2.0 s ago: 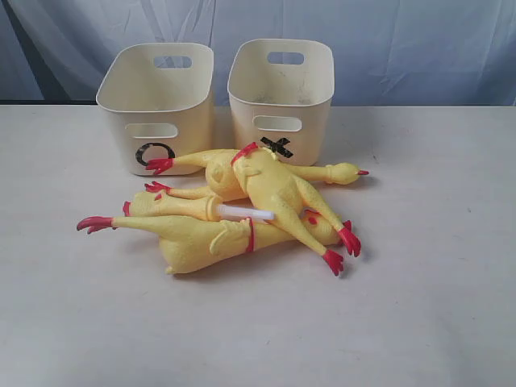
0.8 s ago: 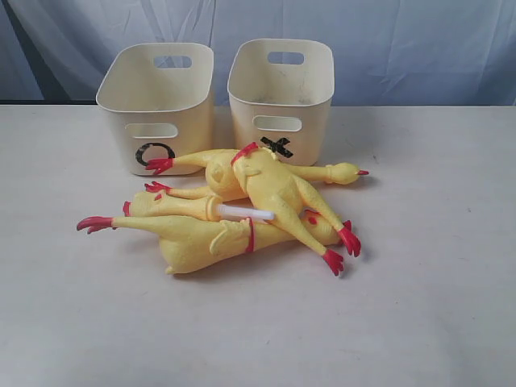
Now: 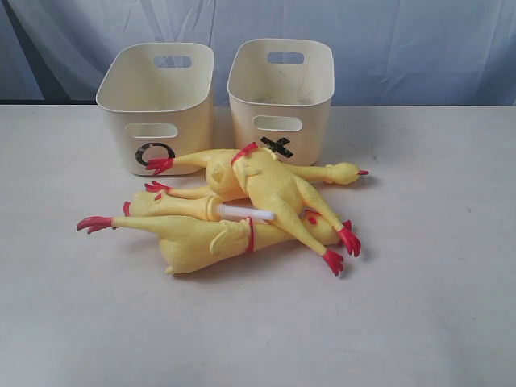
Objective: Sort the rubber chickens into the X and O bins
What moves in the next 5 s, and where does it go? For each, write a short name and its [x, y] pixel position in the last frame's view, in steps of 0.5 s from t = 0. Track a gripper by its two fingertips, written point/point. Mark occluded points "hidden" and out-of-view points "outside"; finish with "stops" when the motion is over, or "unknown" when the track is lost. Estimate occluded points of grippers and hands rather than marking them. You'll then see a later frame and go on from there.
robot's left gripper: outside outside outside outside [52, 136]/[53, 136] [140, 124]/[141, 124] [218, 122]/[237, 136] [240, 127]/[273, 149] [244, 142]/[275, 161] [261, 155]/[268, 160] [264, 127]/[272, 132]

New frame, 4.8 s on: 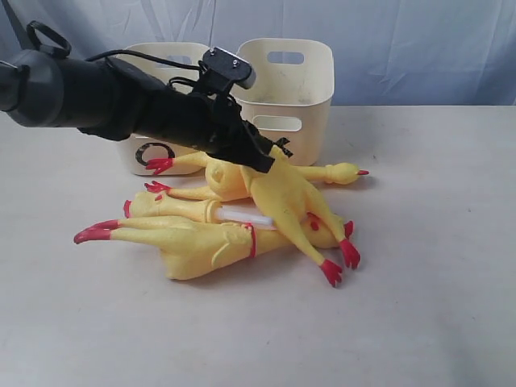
headless rubber chicken body: [285, 195] [281, 172] [280, 152] [272, 88] [234, 43] [212, 28] [228, 39] [245, 54] [251, 61] [260, 79] [274, 109]
whole yellow rubber chicken: [214, 243] [216, 227] [216, 221] stops
robot's left gripper: [263, 146]/[271, 151] [264, 115]/[272, 120] [264, 101]/[272, 106] [259, 28]/[267, 33] outside outside outside [221, 11]/[227, 16] [229, 5]/[234, 11] [226, 7]/[240, 26] [222, 10]/[231, 21]

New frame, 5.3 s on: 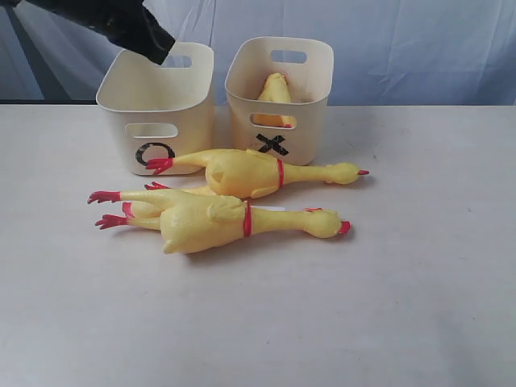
whole yellow rubber chicken: [216, 221] [216, 221] [216, 221] [216, 221] [216, 221] [216, 222] [215, 222] [214, 221] [216, 217] [218, 201] [190, 187]
rubber chicken head with white tube: [185, 211] [185, 211] [185, 211] [185, 211] [185, 212] [185, 212] [185, 213] [184, 213] [187, 211] [200, 202] [191, 182]
robot's left gripper: [174, 45]/[174, 45] [138, 95]/[138, 95] [119, 137]/[119, 137] [235, 172]/[238, 186] [304, 185]/[310, 221] [310, 194]/[314, 228] [303, 203]/[306, 235] [297, 199]/[301, 231] [298, 205]/[300, 226] [313, 158]/[321, 178] [251, 105]/[267, 117]

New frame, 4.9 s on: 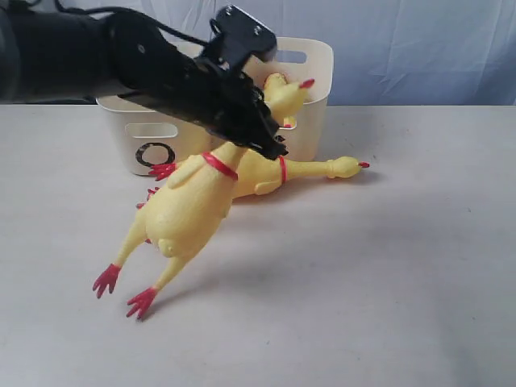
whole yellow rubber chicken: [198, 195] [158, 153] [102, 169] [119, 194] [139, 199] [143, 198] [156, 194] [182, 207] [185, 214] stops
rubber chicken head with white tube: [188, 189] [203, 152] [151, 174] [167, 189] [186, 189] [186, 189] [185, 188] [181, 201] [171, 206] stops
robot's left gripper: [266, 123]/[281, 137] [196, 47]/[215, 50] [143, 62]/[160, 62] [170, 87]/[183, 87] [183, 104]/[195, 104] [183, 103]/[195, 103] [185, 99]/[197, 98] [183, 99]/[196, 99] [178, 107]/[194, 108] [190, 117]/[211, 127] [202, 154]/[222, 162]

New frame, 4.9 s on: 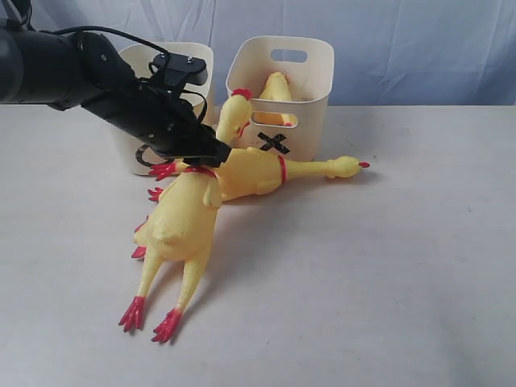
whole yellow rubber chicken: [185, 214] [182, 214] [181, 210] [179, 170] [173, 83] [147, 62] [118, 47] [87, 4] [75, 0] [108, 20] [135, 41]
robot's left gripper: [202, 155]/[222, 162] [205, 159]/[217, 163] [205, 160]/[216, 164] [201, 118]/[212, 120] [167, 12]/[173, 6] outside outside outside outside outside outside

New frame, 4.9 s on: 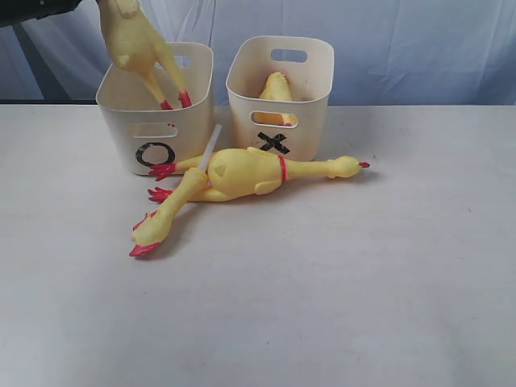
whole yellow rubber chicken: [134, 36] [140, 59] [145, 75] [147, 79] [151, 84] [157, 88] stops
robot's left gripper: outside [125, 5]/[131, 0] [122, 20]/[129, 16] [124, 28]/[131, 23] [124, 32]/[136, 24] [125, 33]/[138, 25] outside [103, 15]/[103, 15] [65, 42]/[65, 42] [17, 110]/[17, 110] outside

